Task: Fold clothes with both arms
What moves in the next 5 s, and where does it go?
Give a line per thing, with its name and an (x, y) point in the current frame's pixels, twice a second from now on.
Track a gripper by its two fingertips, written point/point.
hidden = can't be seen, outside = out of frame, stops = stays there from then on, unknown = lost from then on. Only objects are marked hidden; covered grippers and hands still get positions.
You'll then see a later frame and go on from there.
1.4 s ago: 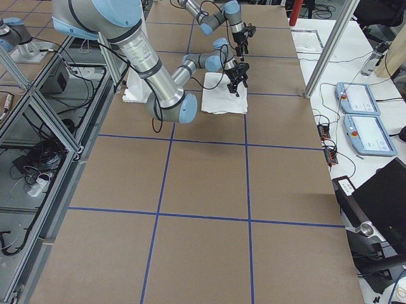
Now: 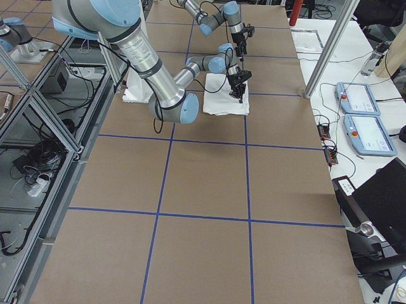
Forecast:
robot's left gripper: (245, 56)/(242, 62) (244, 56)/(241, 62) (242, 58)/(239, 64) (230, 70)/(227, 77) (225, 76)/(222, 83) (234, 77)/(232, 85) (250, 72)/(249, 82) (263, 62)/(262, 71) (263, 58)/(260, 66) stops
robot's right gripper: (242, 103)/(241, 103) (245, 104)/(242, 107) (255, 93)/(248, 101) (252, 91)/(248, 102) (251, 92)/(247, 102) (252, 92)/(248, 102) (252, 92)/(248, 103) (249, 92)/(244, 102) (249, 90)/(241, 98) (244, 90)/(237, 98) (231, 94)/(226, 103)

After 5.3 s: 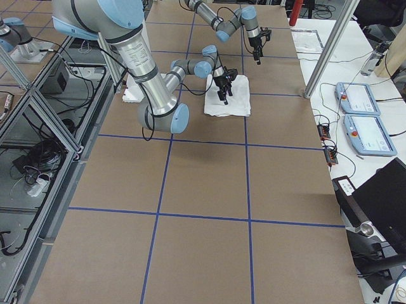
robot's left gripper: (261, 58)/(259, 65) (261, 58)/(259, 65) (261, 58)/(259, 65) (259, 55)/(256, 62) (259, 35)/(253, 41) (259, 6)/(252, 11) outside/(246, 3) outside/(240, 2) outside/(232, 3) outside outside
robot's right gripper: (231, 97)/(227, 105) (243, 103)/(239, 110) (256, 104)/(253, 111) (262, 100)/(260, 108) (267, 118)/(270, 130) (265, 161)/(272, 178) (240, 199)/(245, 220) (230, 204)/(233, 225) (231, 201)/(234, 222) (229, 201)/(233, 223) (227, 198)/(230, 220)

